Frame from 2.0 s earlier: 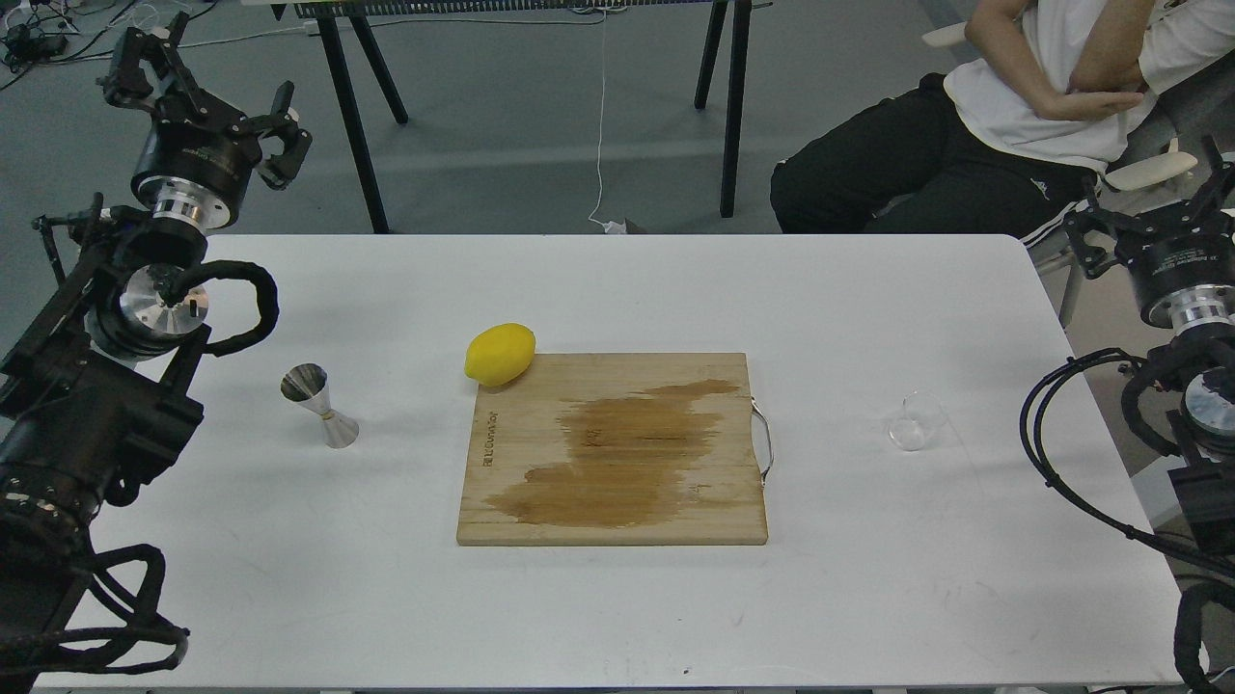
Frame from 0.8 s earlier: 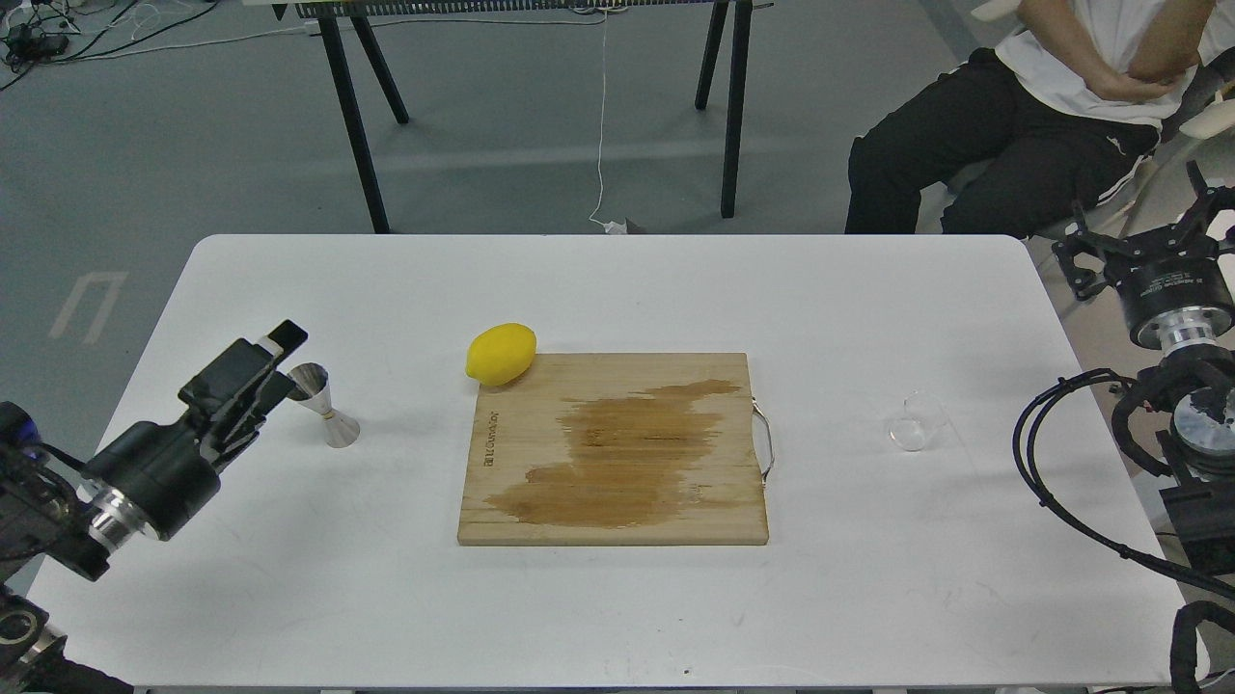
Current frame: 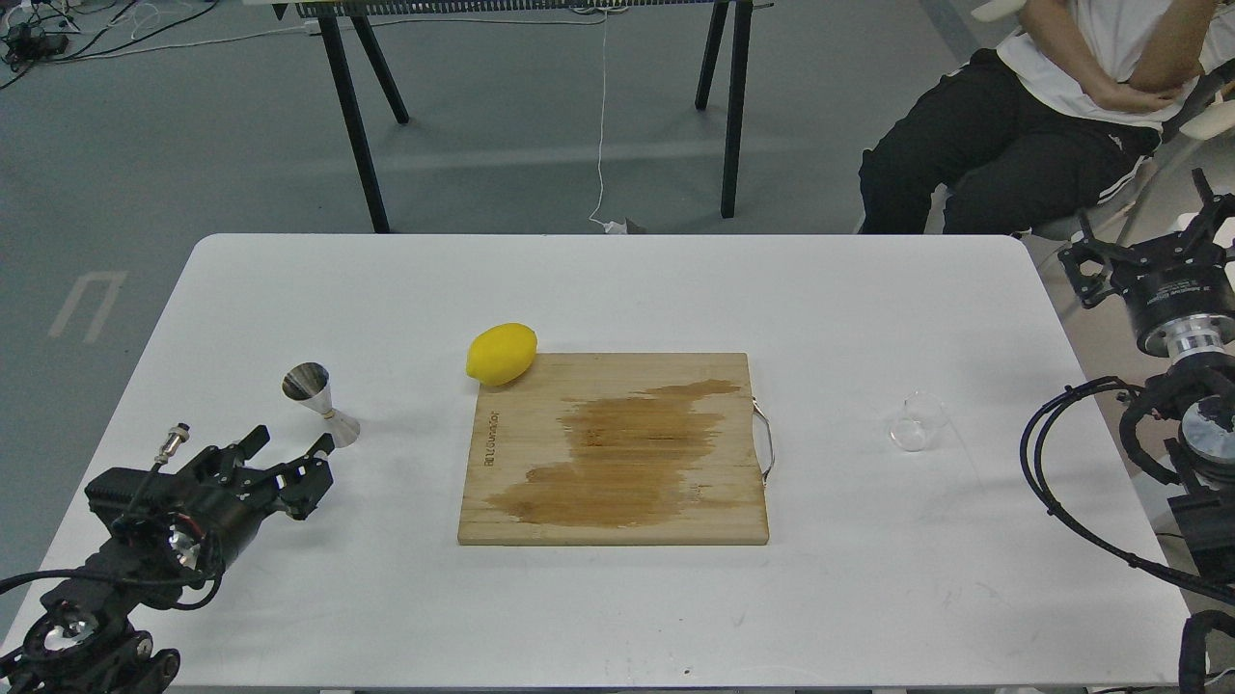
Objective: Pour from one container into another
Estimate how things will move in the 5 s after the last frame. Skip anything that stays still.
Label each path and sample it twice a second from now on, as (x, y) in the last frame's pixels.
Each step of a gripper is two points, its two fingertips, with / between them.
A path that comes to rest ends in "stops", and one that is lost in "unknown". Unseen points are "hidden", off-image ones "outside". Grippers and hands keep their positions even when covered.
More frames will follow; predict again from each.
steel double-cone jigger: (320, 405) (320, 405) (330, 405) (377, 289) (597, 319) (617, 374) (618, 387) stops
robot's left gripper: (321, 436)/(261, 428) (351, 406)/(312, 402) (342, 396)/(332, 395) (387, 276)/(377, 274) (621, 334)/(612, 328) (623, 390)/(609, 381) (631, 393)/(597, 370) (652, 396)/(598, 358) (702, 341)/(640, 297) (630, 105)/(556, 88) outside/(392, 28)
robot's right gripper: (1187, 184)/(1082, 217) (1188, 183)/(1083, 217) (1188, 181)/(1083, 215) (1201, 177)/(1094, 211) outside/(1137, 212) outside/(1144, 222) outside/(1140, 224) outside/(1144, 222) outside/(1145, 222) outside/(1199, 222) (1186, 315)/(1084, 339)

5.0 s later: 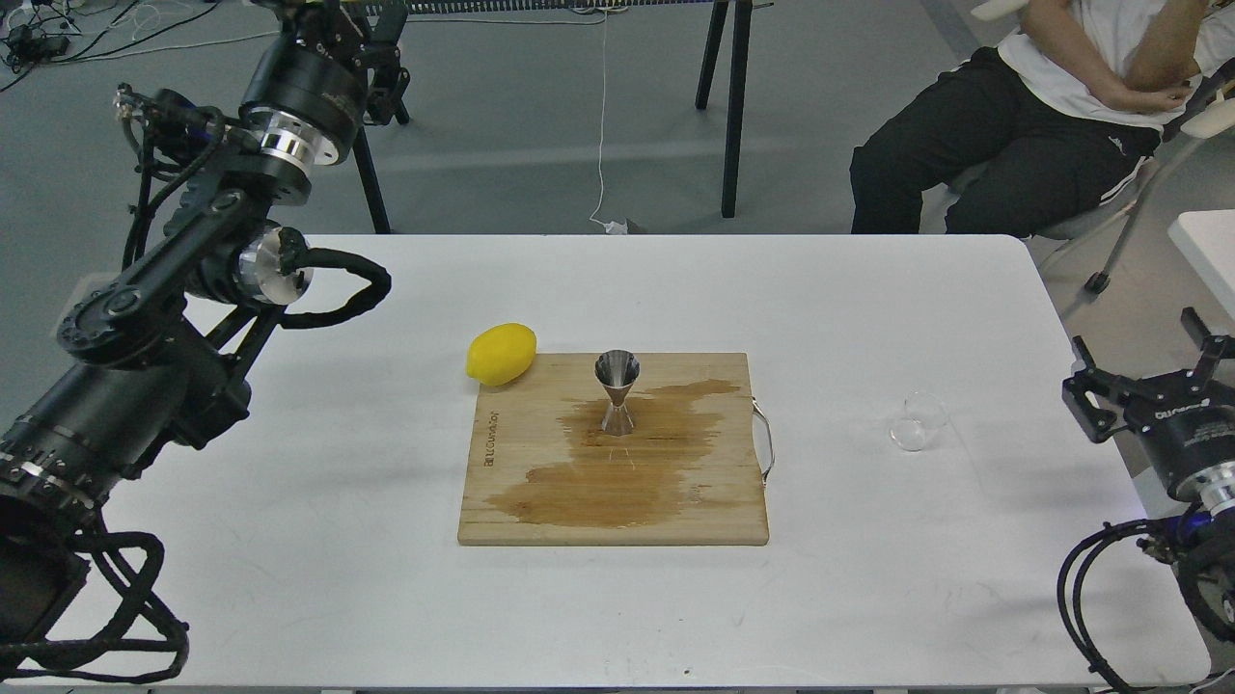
small clear glass cup: (915, 424) (915, 424) (915, 424) (918, 423) (919, 401) (877, 339) (727, 266) (656, 318) (641, 337) (622, 331) (629, 320)
robot's left gripper: outside/(390, 29) (222, 25)/(317, 83) (210, 24)/(306, 83) (189, 24)/(286, 83) (182, 22)/(280, 81) (172, 18)/(272, 78) (171, 23)/(270, 82) (159, 19)/(259, 79) stops
robot's right gripper: (1182, 320)/(1080, 344) (1046, 424)/(959, 444) (979, 430)/(903, 443) (954, 424)/(890, 431) (928, 415)/(897, 418) (890, 302)/(860, 313) (723, 249)/(706, 279) (659, 295)/(655, 328) (641, 312)/(644, 342) (618, 305)/(625, 334) (628, 296)/(638, 320)

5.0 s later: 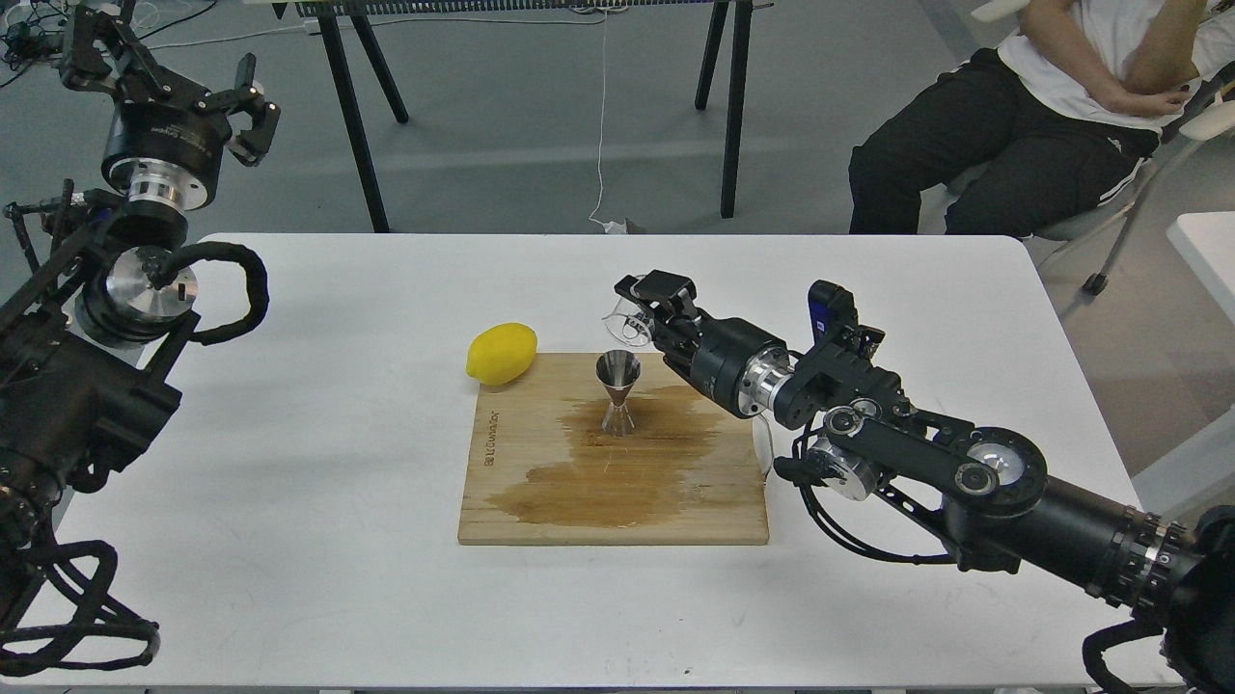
small clear glass cup: (629, 320) (618, 321) (611, 319) (635, 297) (752, 255) (916, 258) (913, 365) (915, 393) (913, 407) stops
robot's right gripper: (627, 296)/(637, 320) (624, 297)/(637, 318) (597, 307)/(612, 325) (596, 312)/(615, 321) (763, 196)/(759, 228) (929, 259)/(898, 279) (915, 360)/(880, 368) (924, 388)/(882, 396) (925, 402)/(879, 410) (919, 400)/(870, 409) (935, 399)/(865, 412)

